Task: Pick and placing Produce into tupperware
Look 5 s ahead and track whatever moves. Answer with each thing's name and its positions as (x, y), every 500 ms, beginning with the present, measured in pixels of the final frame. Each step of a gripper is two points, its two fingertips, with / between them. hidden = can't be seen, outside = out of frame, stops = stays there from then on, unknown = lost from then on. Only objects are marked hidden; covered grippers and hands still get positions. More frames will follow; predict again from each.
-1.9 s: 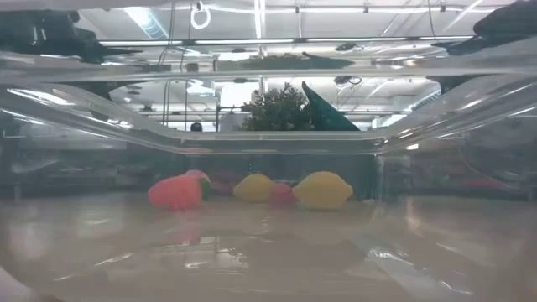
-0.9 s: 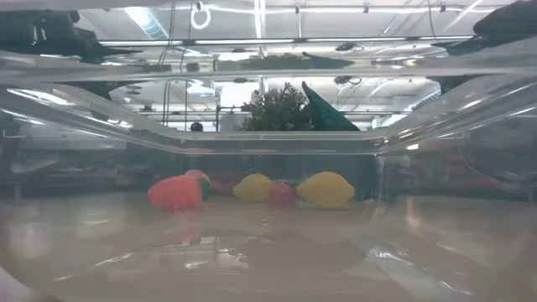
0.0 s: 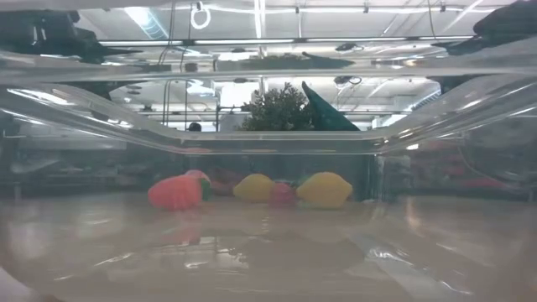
robot's left gripper: (146, 74)/(146, 70) (146, 73)/(146, 70) (146, 73)/(146, 70) (146, 74)/(146, 70) (146, 73)/(146, 71) (147, 84)/(147, 83) (147, 85)/(147, 84) (148, 84)/(148, 83) (142, 73)/(143, 72) (142, 27)/(142, 26) (178, 4)/(178, 3)
robot's right gripper: (433, 67)/(433, 67) (433, 67)/(433, 67) (433, 67)/(433, 67) (433, 67)/(433, 67) (433, 67)/(433, 67) (432, 66)/(432, 66) (421, 72)/(421, 72) (407, 92)/(407, 95) (402, 66)/(402, 69) (403, 31)/(402, 35) outside/(356, 2)

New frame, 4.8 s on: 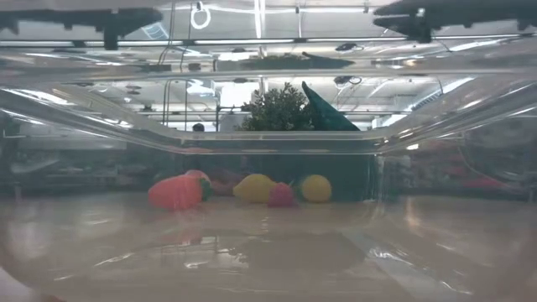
robot's left gripper: (164, 16)/(164, 14) outside (197, 18)/(197, 17) (224, 38)/(224, 38) (220, 81)/(222, 80) (200, 119)/(202, 118) (174, 119)/(177, 119) (176, 122)/(180, 123) (190, 150)/(199, 150) (183, 164)/(216, 164) (179, 162)/(219, 165)
robot's right gripper: (373, 12)/(373, 15) outside (358, 7)/(358, 11) (355, 14)/(356, 20) (358, 20)/(359, 26) (366, 33)/(367, 39) (365, 34)/(367, 41) (365, 34)/(368, 41) (374, 44)/(376, 50) (379, 43)/(381, 50) (379, 41)/(381, 50)

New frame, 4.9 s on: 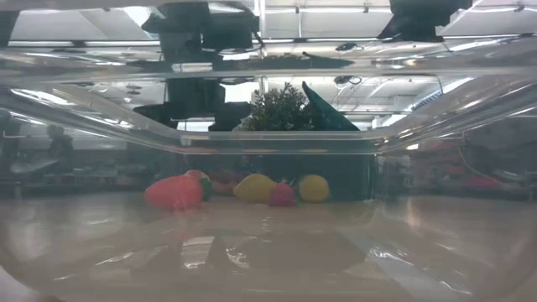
toy peach: (196, 185) (196, 185) (196, 185) (196, 185) (197, 181) (202, 141) (215, 93) (247, 38) hidden hidden hidden
robot's left gripper: (178, 162)/(220, 165) (177, 175)/(217, 181) (182, 187)/(222, 194) (187, 187)/(217, 193) (190, 187)/(215, 192) (198, 150)/(222, 147) (210, 108)/(234, 89) (249, 66)/(268, 29) (284, 1)/outside outside outside
robot's right gripper: (379, 41)/(381, 50) (379, 41)/(381, 50) (379, 42)/(381, 50) (379, 42)/(381, 50) (379, 42)/(381, 50) (379, 42)/(381, 50) (379, 42)/(381, 50) (379, 42)/(381, 50) (379, 42)/(381, 50) (383, 39)/(385, 48) (390, 29)/(391, 39)

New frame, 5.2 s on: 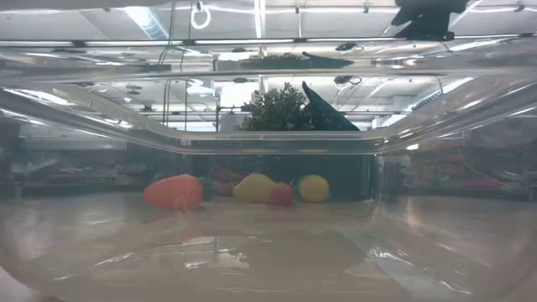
toy peach: hidden (302, 3) (257, 97) (237, 155) (233, 180) (244, 179) (244, 187) (235, 187) stops
clear plastic container: (273, 155) (273, 155) (273, 155) (273, 155) (278, 148) (289, 134) (284, 148) stops
robot's left gripper: outside (315, 41)/outside (267, 149)/(273, 116) (243, 188)/(241, 172) (253, 213)/(251, 207) (254, 216)/(254, 212) (265, 200)/(270, 186) (255, 91)/(253, 57) (200, 72)/(223, 59) (180, 81)/(208, 79) (135, 123)/(154, 123)

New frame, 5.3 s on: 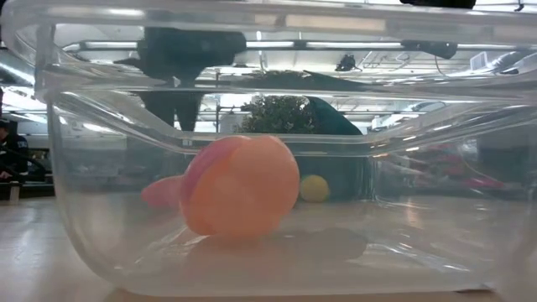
toy carrot: (179, 192) (179, 192) (179, 192) (179, 192) (175, 192) (192, 144) (215, 84) (238, 24) hidden hidden (288, 47)
robot's left gripper: (169, 136)/(189, 133) (186, 154)/(214, 150) (176, 176)/(204, 175) (174, 190)/(202, 192) (162, 205)/(189, 207) (167, 205)/(184, 207) (179, 166)/(196, 162) (227, 44)/(242, 18) outside (287, 22)/outside (275, 104)/(292, 78)
robot's right gripper: (404, 26)/(404, 37) (404, 26)/(404, 37) (404, 26)/(404, 37) (404, 26)/(404, 37) (403, 27)/(404, 38) (402, 28)/(403, 39) (402, 28)/(403, 39) (402, 28)/(403, 39) (403, 29)/(403, 39) (414, 39)/(414, 50) (418, 41)/(417, 51)

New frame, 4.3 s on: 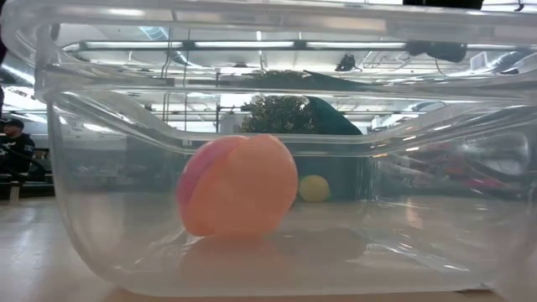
toy peach: (236, 186) (236, 186) (236, 186) (236, 186) (237, 186) (218, 187) stops
toy carrot: hidden (287, 29) (289, 74) (297, 104) (300, 134) (294, 160) (322, 190) (330, 196) stops
robot's left gripper: (282, 1)/outside (281, 67)/(298, 34) (272, 135)/(285, 118) (286, 131)/(301, 112) (282, 162)/(295, 152) (278, 189)/(290, 186) (287, 188)/(303, 182) (305, 133)/(322, 117) (270, 50)/(282, 35) (184, 47)/(186, 42) (190, 103)/(195, 97)

